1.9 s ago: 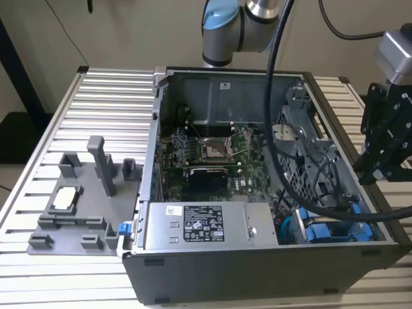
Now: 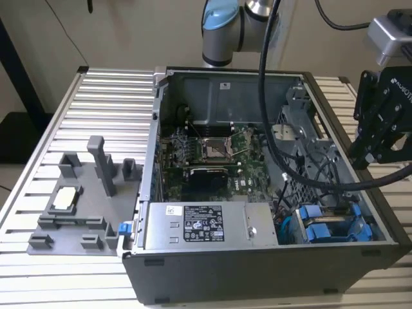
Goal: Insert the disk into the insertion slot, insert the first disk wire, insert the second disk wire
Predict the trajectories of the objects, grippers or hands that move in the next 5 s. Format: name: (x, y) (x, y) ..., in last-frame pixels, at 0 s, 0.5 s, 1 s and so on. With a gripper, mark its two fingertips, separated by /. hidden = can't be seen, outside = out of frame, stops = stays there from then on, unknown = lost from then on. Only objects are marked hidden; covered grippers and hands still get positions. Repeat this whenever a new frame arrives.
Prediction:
gripper: (349, 162)/(353, 170) (345, 155)/(348, 163) (341, 153)/(345, 161) (331, 153)/(334, 161) (320, 152)/(323, 160) (308, 151)/(311, 159) (300, 150)/(302, 158) (299, 150)/(302, 158) (301, 154)/(304, 162) stops

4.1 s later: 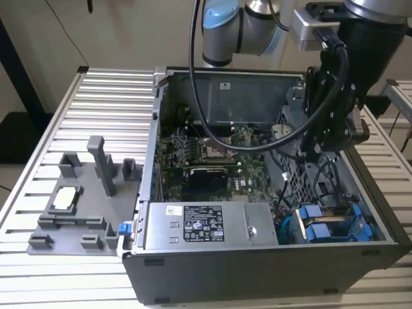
gripper: (301, 155)/(304, 162) (300, 155)/(303, 162) (298, 153)/(301, 160) (298, 155)/(302, 162) (295, 156)/(298, 162) (294, 157)/(297, 163) (291, 156)/(294, 162) (291, 157)/(294, 163) (291, 160)/(294, 166) stops

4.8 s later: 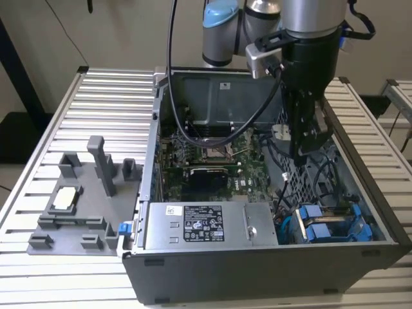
black disk cable with white tag: (279, 164) (280, 163) (280, 163) (281, 163) (283, 164) (284, 165) (286, 166) (289, 168) (292, 169) (296, 171) (301, 173)
gripper: (290, 161)/(293, 166) (289, 161)/(293, 167) (290, 162)/(292, 165) (290, 163)/(292, 165) (291, 163)/(292, 165) (294, 167)/(295, 170) (298, 172)/(299, 174) (302, 176)/(303, 178) (306, 179)/(307, 181) (311, 183)/(313, 186) (315, 187)/(317, 189)

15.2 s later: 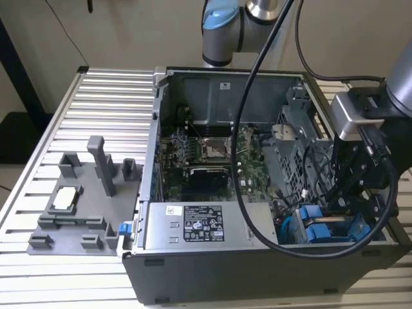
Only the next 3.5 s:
gripper: (325, 197)/(326, 200) (324, 198)/(325, 201) (324, 199)/(325, 202) (323, 194)/(327, 204) (328, 187)/(332, 198) (334, 179)/(338, 189) (336, 176)/(340, 186) (336, 176)/(340, 186)

